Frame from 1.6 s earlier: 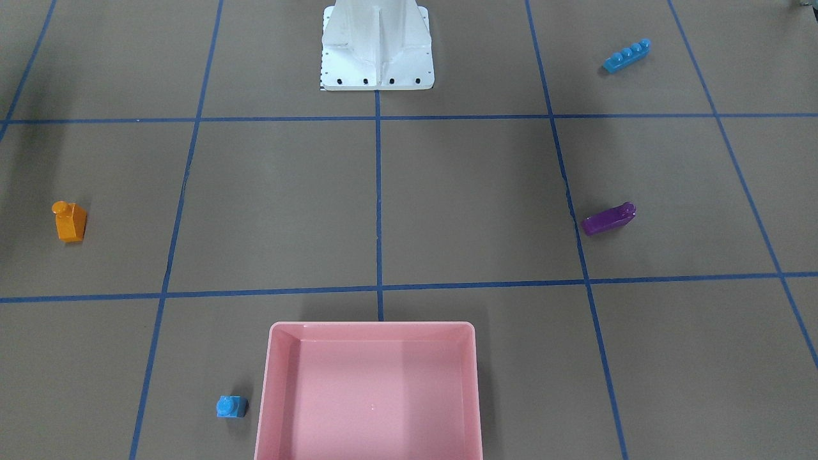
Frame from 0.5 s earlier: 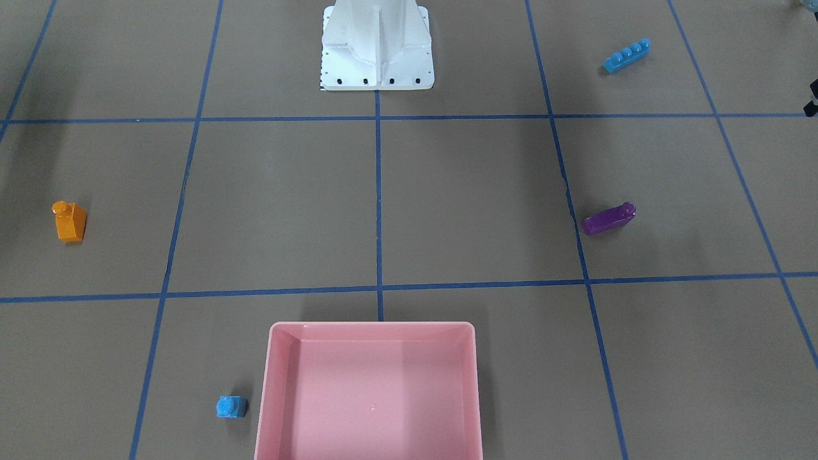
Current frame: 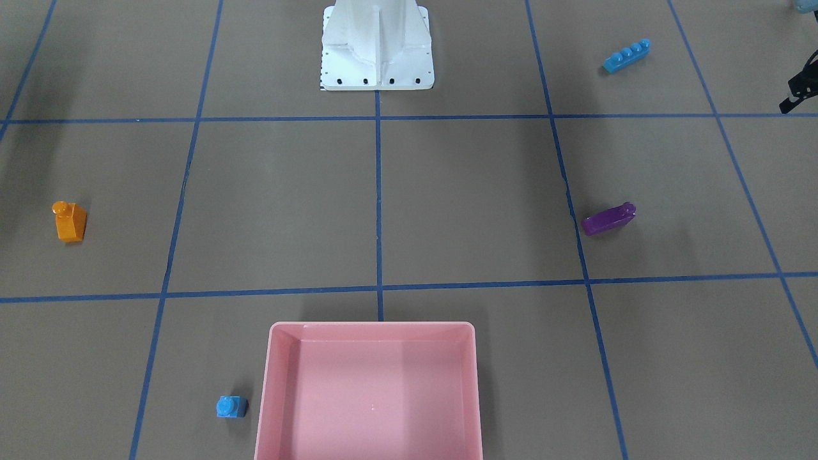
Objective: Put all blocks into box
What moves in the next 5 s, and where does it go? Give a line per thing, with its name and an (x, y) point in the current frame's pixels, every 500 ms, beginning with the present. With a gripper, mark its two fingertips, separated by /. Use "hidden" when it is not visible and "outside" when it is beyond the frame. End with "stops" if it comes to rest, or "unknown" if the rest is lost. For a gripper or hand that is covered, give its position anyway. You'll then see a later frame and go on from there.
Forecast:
purple block: (608, 218) (608, 218) (608, 218) (608, 218) (606, 218) (603, 218) (589, 223) (547, 243) (498, 266) (448, 301) (425, 350)
orange block: (69, 221) (69, 221) (69, 221) (69, 221) (69, 221) (69, 221) (69, 221) (69, 221) (69, 221) (76, 225) (104, 242)
robot's left gripper: outside/(781, 111) (769, 132)/(727, 119) (703, 170)/(658, 155) (665, 218)/(624, 195) (637, 224)/(602, 200) (617, 222)/(588, 198) (601, 221)/(588, 211) (567, 237)/(552, 228) (504, 263)/(486, 256) (442, 303)/(422, 298) (422, 355)/(401, 352)
robot's right gripper: outside outside outside outside outside (5, 184)/outside (10, 193)/outside (46, 207)/(0, 222) (82, 211)/(38, 219) (90, 213)/(50, 220) (93, 219)/(76, 222)

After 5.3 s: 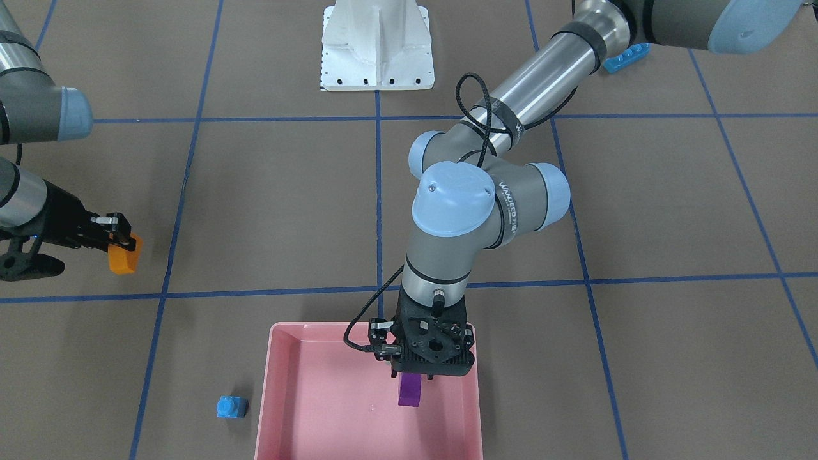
purple block: (410, 382) (404, 380) (398, 377) (391, 374) (391, 374) (391, 374) (391, 374) (391, 374) (398, 375) (409, 376) (419, 377)
orange block: (123, 253) (192, 305) (261, 357) (329, 409) (330, 408) (331, 407) (331, 406) (331, 406) (337, 406) (346, 405) (356, 404)
small blue block: (231, 406) (231, 406) (231, 406) (231, 406) (231, 406) (231, 406) (239, 403) (249, 399) stops
pink box: (369, 396) (369, 396) (369, 396) (369, 396) (369, 396) (369, 396) (369, 396) (369, 396) (377, 396) (388, 397) (400, 397)
robot's left gripper: (425, 372)/(400, 370) (437, 360)/(377, 356) (487, 319)/(433, 314) (554, 272)/(505, 264) (608, 229)/(561, 220) (623, 202)/(577, 193) (623, 198)/(577, 189) (632, 184)/(586, 175) (633, 180)/(587, 170) stops
robot's right gripper: (139, 252)/(122, 254) (233, 342)/(213, 339) (316, 393)/(297, 386) (341, 402)/(294, 383) (280, 423)/(228, 403) (192, 428)/(142, 410) (220, 410)/(171, 396) (233, 415)/(186, 404) (249, 419)/(199, 409) (279, 409)/(230, 398) (270, 408)/(223, 398)

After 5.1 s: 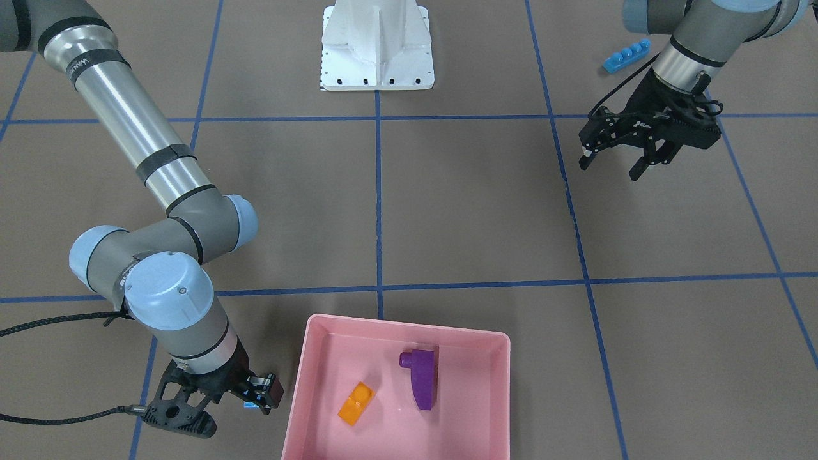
small blue block: (252, 399) (249, 400) (245, 401) (247, 404) (264, 413) (322, 391) (384, 366) stops
robot's left gripper: (630, 178)/(584, 167) (627, 173)/(581, 162) (627, 172)/(581, 160) (627, 171)/(580, 160) (632, 170)/(586, 159) (648, 148)/(604, 136) (647, 111)/(609, 96) (640, 78)/(609, 59) (637, 63)/(611, 42) stops
robot's right gripper: (268, 408)/(221, 398) (265, 406)/(223, 397) (274, 400)/(235, 394) (247, 413)/(228, 409) (272, 419)/(250, 414) (359, 382)/(337, 378) (395, 363)/(341, 353) (359, 354)/(302, 342) (315, 349)/(259, 337) (142, 304)/(94, 298) (14, 203)/outside

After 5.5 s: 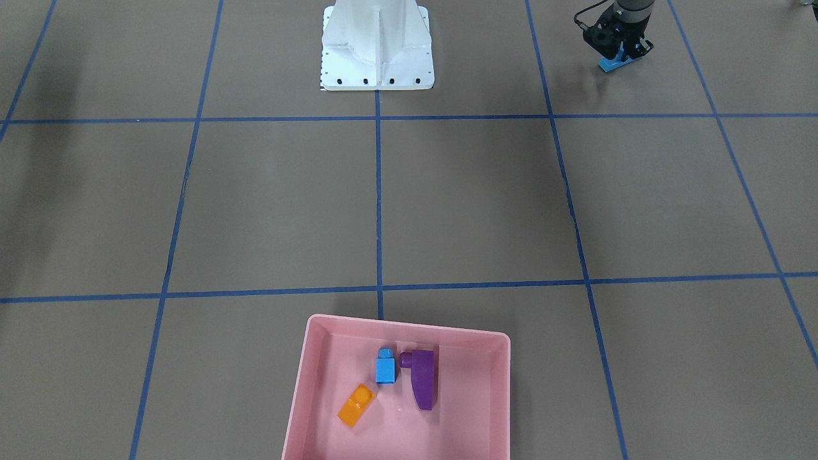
long blue block: (621, 57) (581, 104) (540, 150) (507, 224) (479, 321) (451, 419) (444, 432) (441, 425) (438, 419) stops
robot's left gripper: (624, 59)/(616, 53) (599, 75)/(589, 68) (544, 142)/(531, 136) (503, 234)/(485, 230) (461, 347)/(440, 345) (459, 426)/(437, 426) (451, 439)/(427, 439) (452, 393)/(386, 390) (517, 318)/(451, 308) (654, 269)/(590, 252) (774, 239)/(710, 219)
robot's right gripper: outside outside outside outside outside outside outside outside outside (106, 298)/(85, 296) (265, 371)/(243, 367)

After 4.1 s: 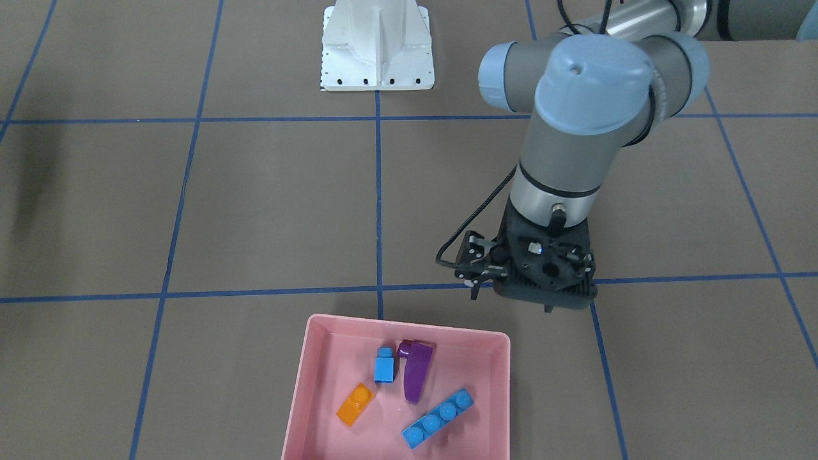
green block: hidden hidden hidden (325, 410) (328, 430) (330, 442) stops
robot's left gripper: (542, 307)/(476, 295) (679, 262)/(615, 244) (793, 234)/(728, 215) outside/(768, 199) outside/(779, 192) outside/(804, 185) outside outside outside outside outside
robot's right gripper: outside (146, 317)/(125, 315) (287, 377)/(265, 373) (352, 378)/(325, 371) (294, 355)/(239, 339) (74, 291)/(27, 284) outside outside outside outside outside

